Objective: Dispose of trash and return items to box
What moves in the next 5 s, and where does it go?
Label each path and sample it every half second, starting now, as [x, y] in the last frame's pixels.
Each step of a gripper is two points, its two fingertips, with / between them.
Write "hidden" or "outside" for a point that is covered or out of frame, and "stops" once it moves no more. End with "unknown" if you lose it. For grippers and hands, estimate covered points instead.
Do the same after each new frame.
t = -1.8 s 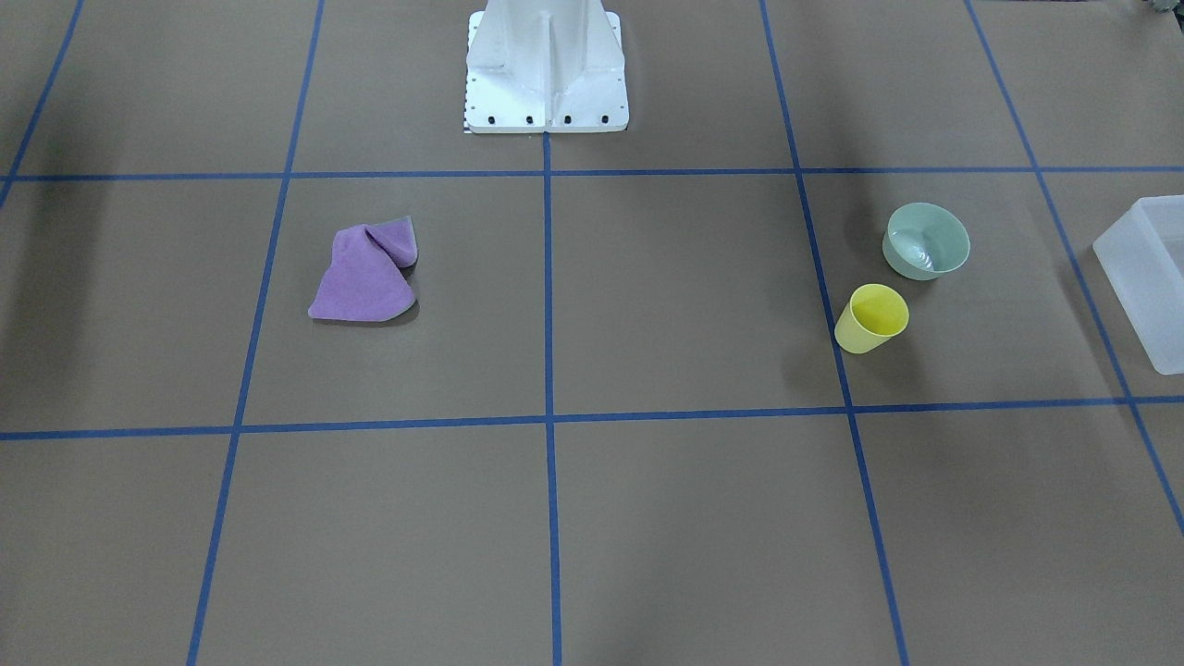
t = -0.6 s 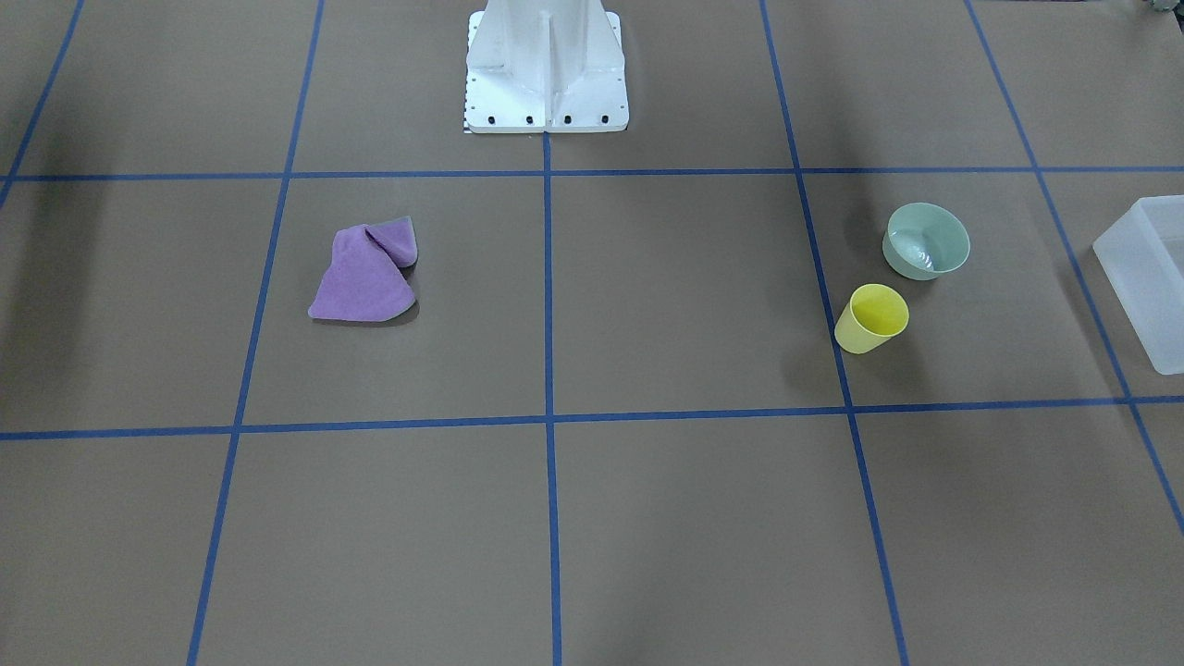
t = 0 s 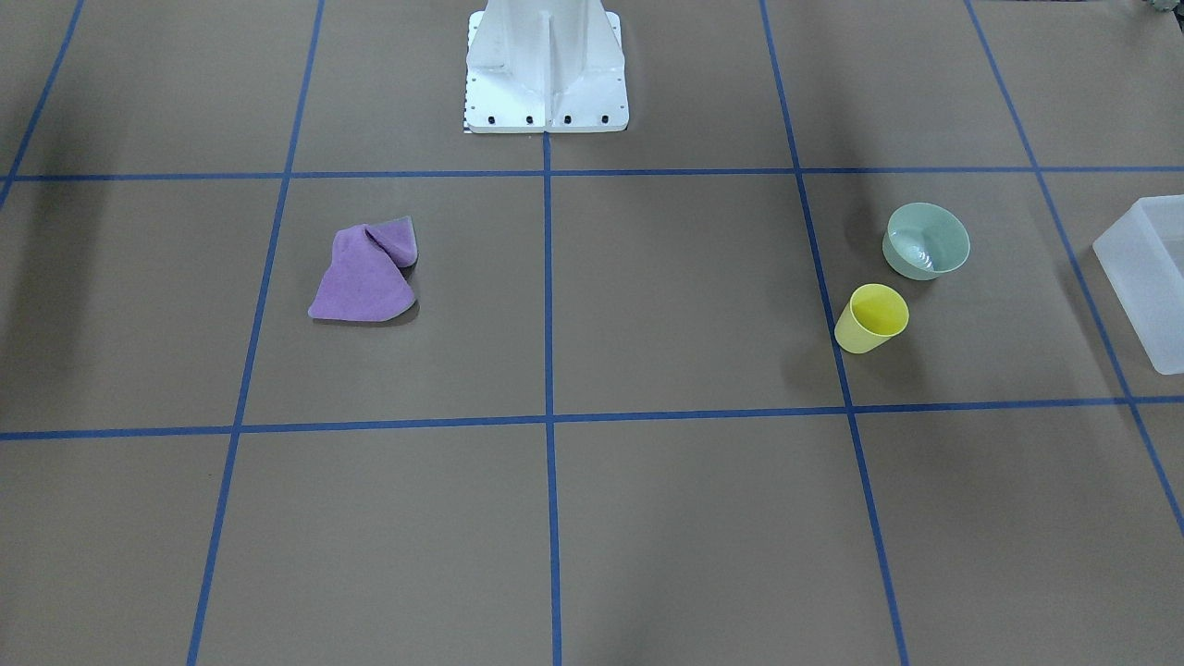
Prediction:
pale green bowl: [925, 240] [925, 240] [925, 240] [925, 240] [925, 240] [920, 240] [929, 239] [1026, 242] [1079, 244] hidden hidden
robot's left gripper: outside outside/[1180, 207] [1102, 224]/[1041, 219] [1032, 239]/[972, 230] [1016, 257]/[958, 245] [976, 263]/[921, 253] [950, 258]/[933, 255] [1006, 254]/[1004, 254] outside outside outside

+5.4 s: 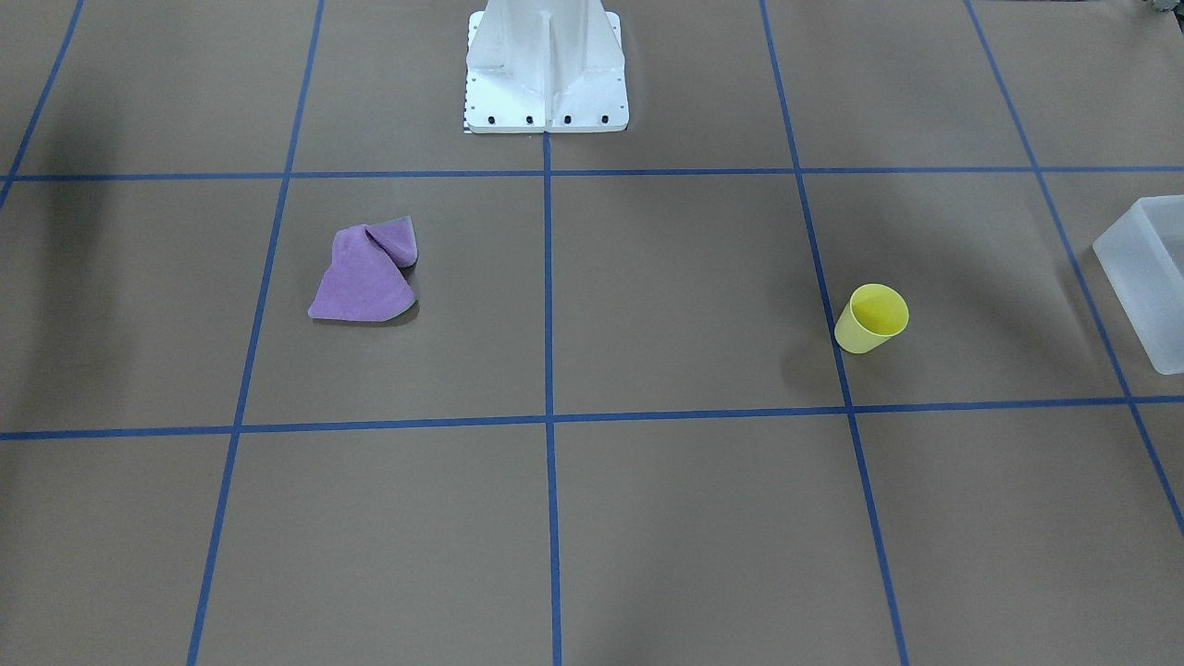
robot's left gripper: outside outside outside outside outside outside/[1172, 307] [1054, 299]/[989, 298] [971, 302]/[909, 301] [953, 315]/[900, 314] [934, 321]/[887, 321] [901, 325]/[891, 325]

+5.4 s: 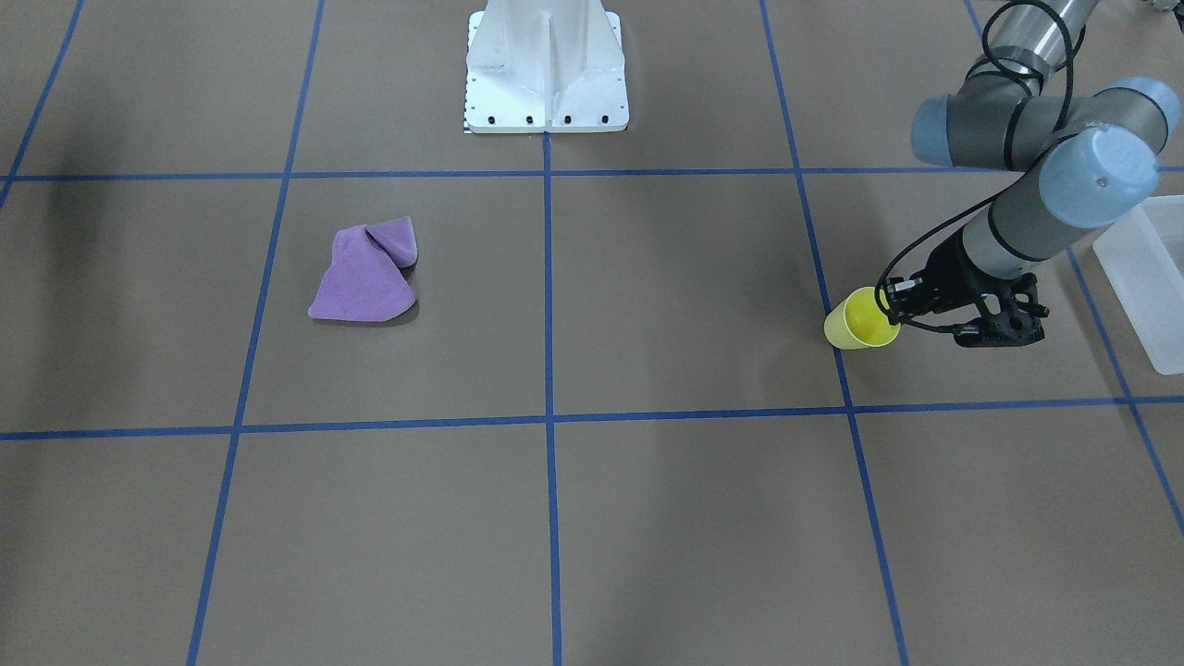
yellow cup: [862, 318] [991, 311] [1114, 303] hidden hidden hidden hidden hidden hidden hidden hidden
robot's left gripper: [892, 320]/[891, 320] [997, 307]/[996, 307] outside outside outside outside outside outside outside outside outside

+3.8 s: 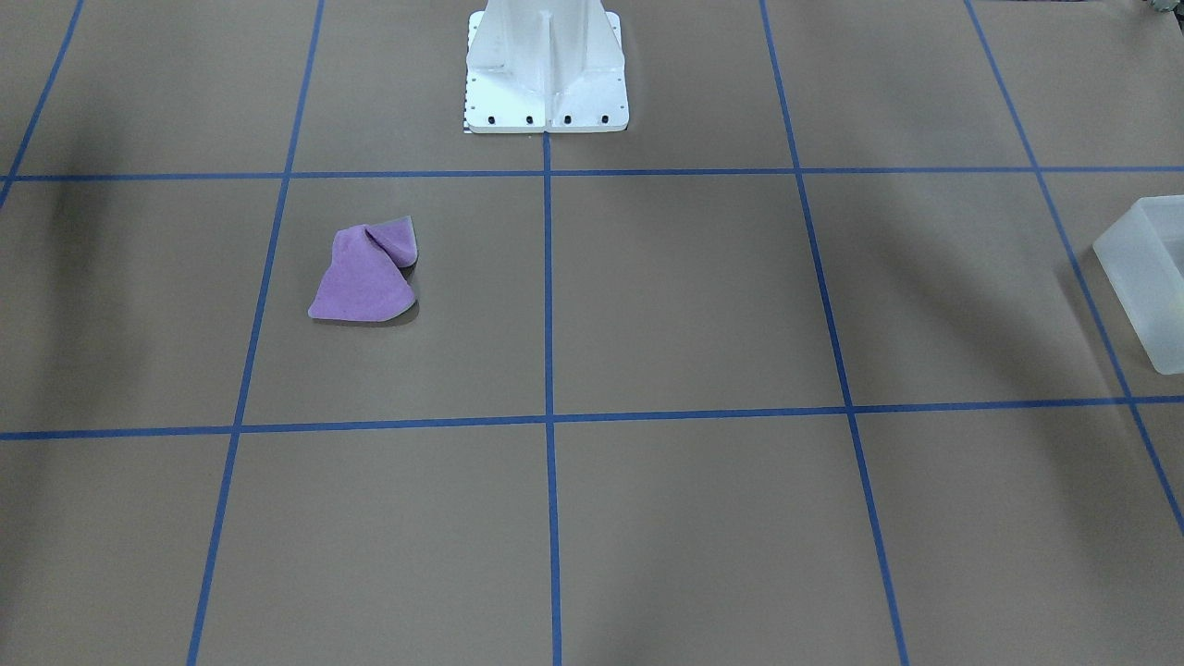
purple cloth: [366, 274] [366, 274] [366, 274] [366, 274] [366, 274] [366, 274] [366, 274] [356, 276] [343, 279] [331, 281] hidden
robot's left gripper: outside outside outside outside/[1142, 308] [1036, 281]/[971, 285] [1008, 268]/[942, 270] stops
robot's right gripper: outside outside outside [11, 247]/outside [189, 254]/[109, 262] [349, 239]/[278, 241] [388, 233]/[320, 236] [385, 245]/[340, 246] [361, 251]/[359, 251] [177, 239]/[175, 239] outside

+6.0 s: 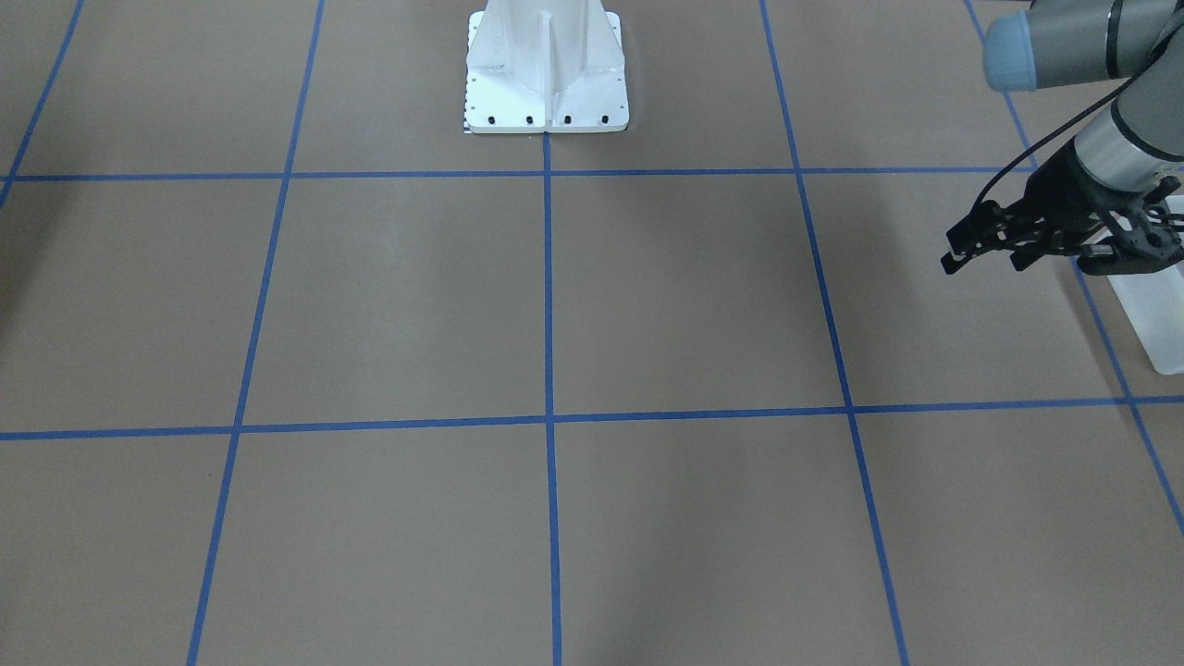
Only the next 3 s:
robot's left gripper: [1011, 266]/[946, 268] [1059, 261]/[990, 255] outside/[1142, 229] outside outside stops

